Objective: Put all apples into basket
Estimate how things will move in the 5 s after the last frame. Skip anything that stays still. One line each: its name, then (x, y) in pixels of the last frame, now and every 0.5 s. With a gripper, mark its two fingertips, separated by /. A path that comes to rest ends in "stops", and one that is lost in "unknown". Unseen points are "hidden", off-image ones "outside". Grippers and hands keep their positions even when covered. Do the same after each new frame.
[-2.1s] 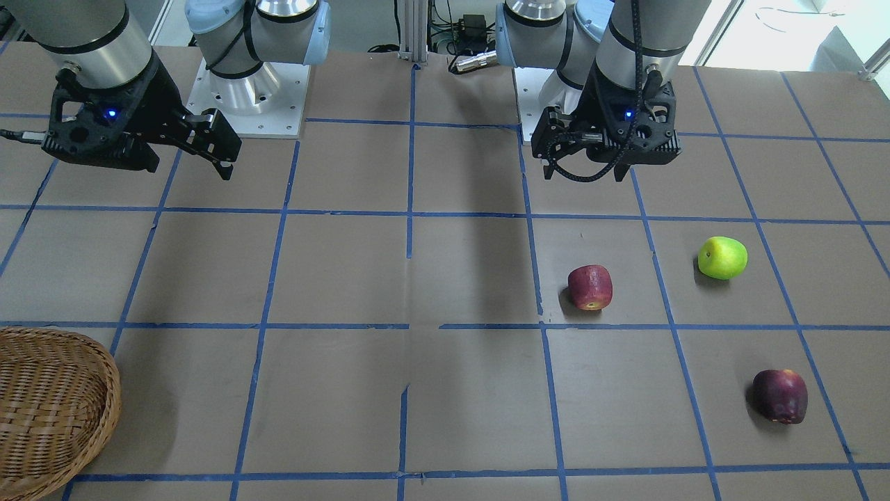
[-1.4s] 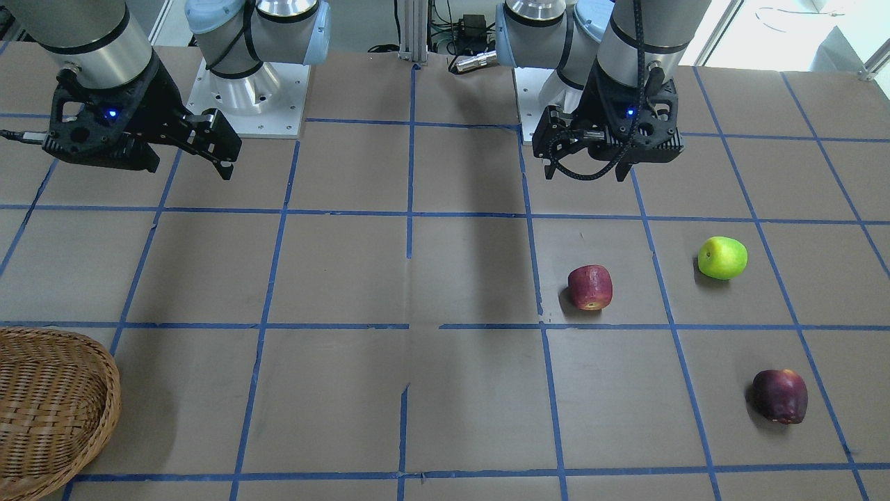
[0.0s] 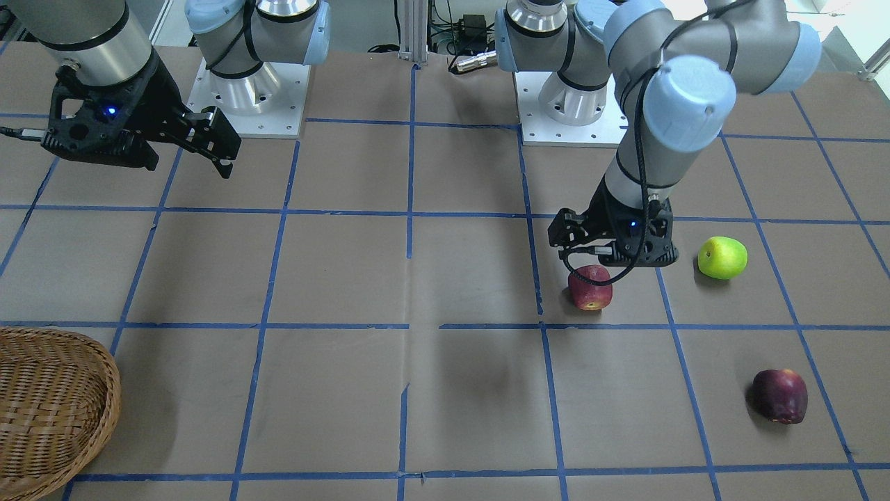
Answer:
red apple: (590, 287) (590, 287) (590, 287) (581, 288) (544, 292) (507, 297) (470, 301) (438, 302) (405, 303) stops
robot's left gripper: (621, 245)/(565, 244) (605, 281)/(555, 279) (619, 284)/(570, 282) (616, 286)/(570, 287) (612, 289)/(567, 290) (598, 294)/(561, 295) (503, 297)/(465, 304) (429, 294)/(391, 303) (439, 298)/(389, 306) (545, 276)/(490, 278) (694, 258)/(636, 253)
robot's right gripper: (232, 174)/(165, 166) (230, 169)/(163, 161) (228, 167)/(162, 159) (226, 163)/(159, 155) (224, 161)/(156, 153) (224, 164)/(157, 156) (222, 166)/(154, 158) (225, 169)/(158, 161) (230, 192)/(165, 184) (261, 262)/(199, 258) (376, 289)/(320, 292)

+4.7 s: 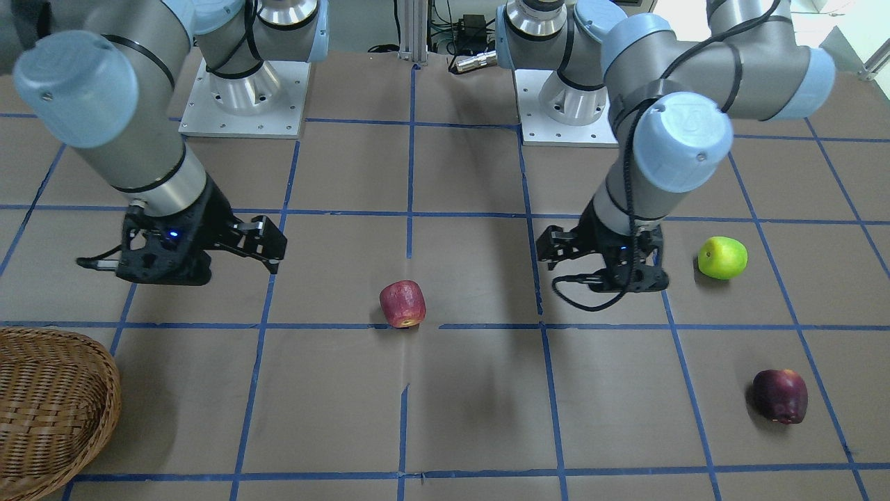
red apple: (403, 303) (403, 303) (403, 303) (403, 303) (403, 303) (403, 303) (340, 315) (195, 343) (50, 370) hidden hidden
green apple: (722, 257) (722, 257) (722, 257) (722, 257) (722, 257) (722, 257) (681, 265) (588, 282) (495, 299) (439, 308) (412, 311)
robot's left gripper: (619, 263)/(562, 263) (739, 261)/(682, 250) (765, 267)/(714, 253) (754, 269)/(707, 258) (744, 265)/(700, 257) (737, 267)/(698, 259) (740, 277)/(706, 272) (664, 294)/(627, 299) (507, 300)/(472, 313) (442, 298)/(407, 310) (441, 293)/(394, 306)
robot's right gripper: (317, 276)/(257, 277) (400, 295)/(346, 298) (419, 307)/(369, 311) (427, 304)/(378, 309) (434, 302)/(386, 307) (425, 305)/(384, 308) (368, 329)/(324, 327) (162, 370)/(110, 358) (25, 387)/outside outside outside

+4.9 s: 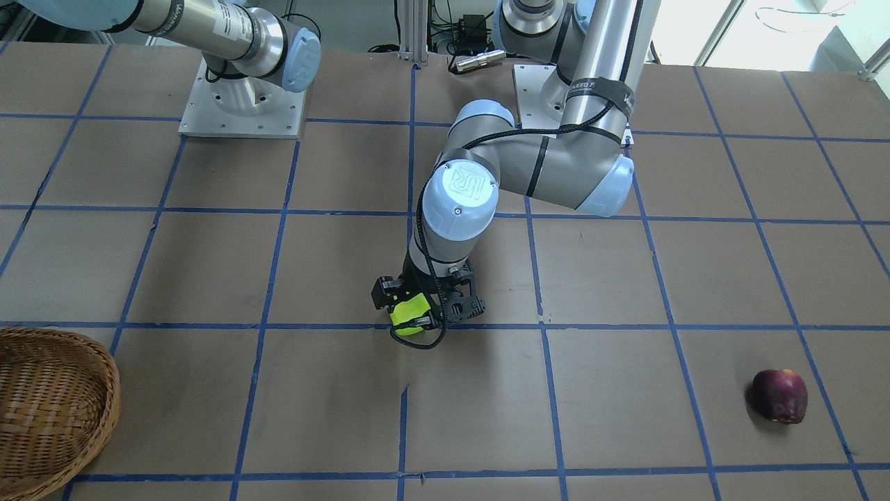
green apple: (412, 312) (412, 310) (413, 309) (413, 309) (413, 309) (413, 309) (413, 309) (413, 309) (363, 321) (222, 347) (42, 380)
dark purple apple: (779, 395) (779, 395) (779, 395) (779, 395) (779, 395) (779, 395) (771, 376) (759, 349) (681, 306) (576, 291) (466, 294)
robot's left gripper: (437, 294)/(394, 307) (498, 297)/(447, 310) (672, 328)/(618, 328) (786, 386)/(726, 368) (824, 412)/(765, 391) (802, 410)/(750, 389) (799, 398)/(750, 381) (779, 359)/(736, 351) (718, 300)/(677, 299) (607, 294)/(564, 296) (478, 292)/(434, 290)
robot's right gripper: outside outside (35, 362)/outside (257, 322)/(195, 314) (384, 295)/(327, 296) (438, 296)/(386, 305) (445, 295)/(396, 304) (438, 302)/(392, 311) (401, 318)/(361, 323) (228, 361)/(179, 353) (57, 383)/(6, 375)

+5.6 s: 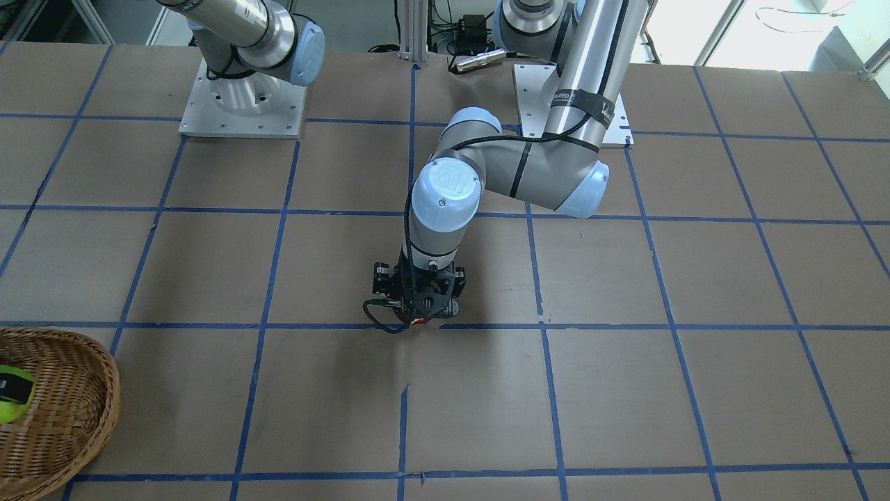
green apple: (6, 394) (3, 403) (1, 413) stops
dark purple apple: (413, 305) (411, 307) (409, 309) (409, 309) (409, 309) (409, 309) (409, 309) (405, 310) (321, 330) (237, 351) (152, 371)
robot's left gripper: (435, 296)/(393, 294) (436, 300)/(386, 297) (475, 253)/(421, 251) (573, 180)/(512, 174) (611, 174)/(548, 167) (624, 187)/(557, 182) stops
robot's right gripper: (28, 395)/outside (17, 411)/outside (13, 398)/outside (103, 353)/(33, 354) (310, 312)/(249, 319) (402, 296)/(350, 306) (431, 302)/(382, 311) (433, 302)/(385, 311) (429, 306)/(389, 312) (401, 324)/(357, 326) (201, 371)/(150, 360)

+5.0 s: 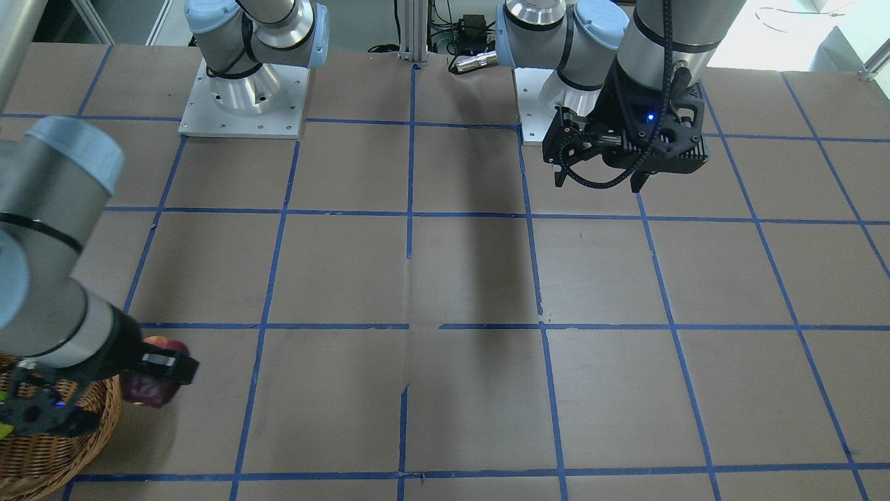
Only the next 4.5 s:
dark purple apple: (152, 372) (54, 380) (40, 399) (37, 419) stops
robot's right gripper: (199, 371)/(148, 360) (76, 384)/(23, 374) (74, 391)/(22, 383) (75, 414)/(19, 405) (69, 385)/(4, 376) (120, 268)/(46, 261) (189, 199)/(114, 196) (224, 185)/(152, 185) (242, 167)/(174, 168) (241, 155)/(172, 155)

